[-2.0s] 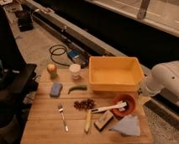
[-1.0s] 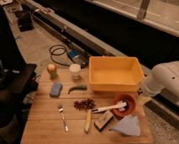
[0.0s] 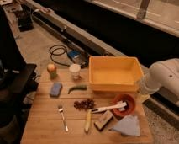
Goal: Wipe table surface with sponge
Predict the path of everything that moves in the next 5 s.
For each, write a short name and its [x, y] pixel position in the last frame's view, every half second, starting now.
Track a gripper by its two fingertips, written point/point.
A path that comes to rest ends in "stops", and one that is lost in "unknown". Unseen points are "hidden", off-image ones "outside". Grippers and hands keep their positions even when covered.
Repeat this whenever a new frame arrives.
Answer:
robot's right gripper: [138, 102]/[134, 84] [123, 96]/[114, 79] [114, 96]/[101, 81] [113, 94]/[100, 80] [97, 85]/[83, 75] [79, 84]/[64, 76] [78, 84]/[63, 76] [70, 83]/[55, 76] [60, 87]/[45, 83] [60, 88]/[45, 84] [61, 91]/[47, 86]

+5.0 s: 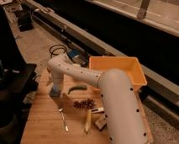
blue sponge: [56, 90] [55, 90] [55, 90] [54, 91] [55, 95] [57, 91] [52, 90] [54, 91] [58, 91] [58, 90] [51, 92]
robot's right gripper: [61, 91]/[47, 86] [60, 92]/[49, 88] [56, 92]/[54, 91] [56, 93]/[55, 92] [57, 97]/[56, 97] [60, 94]/[59, 93] [54, 91]/[53, 91] [53, 98]/[52, 98] [62, 97]/[61, 96] [60, 91]/[60, 91] [52, 92]/[51, 92]

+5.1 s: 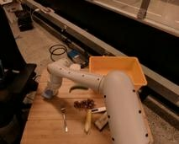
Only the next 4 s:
blue sponge: [49, 93] [55, 97] [52, 97] [50, 96] [48, 96] [57, 98] [56, 87] [54, 92] [52, 96]
robot's right gripper: [51, 94]/[50, 93] [57, 98]/[56, 98] [64, 93]/[63, 92] [56, 89]/[55, 89] [50, 97]/[49, 96] [59, 99]/[58, 98] [58, 89]/[57, 89] [51, 89]/[50, 89] [54, 98]/[53, 97]

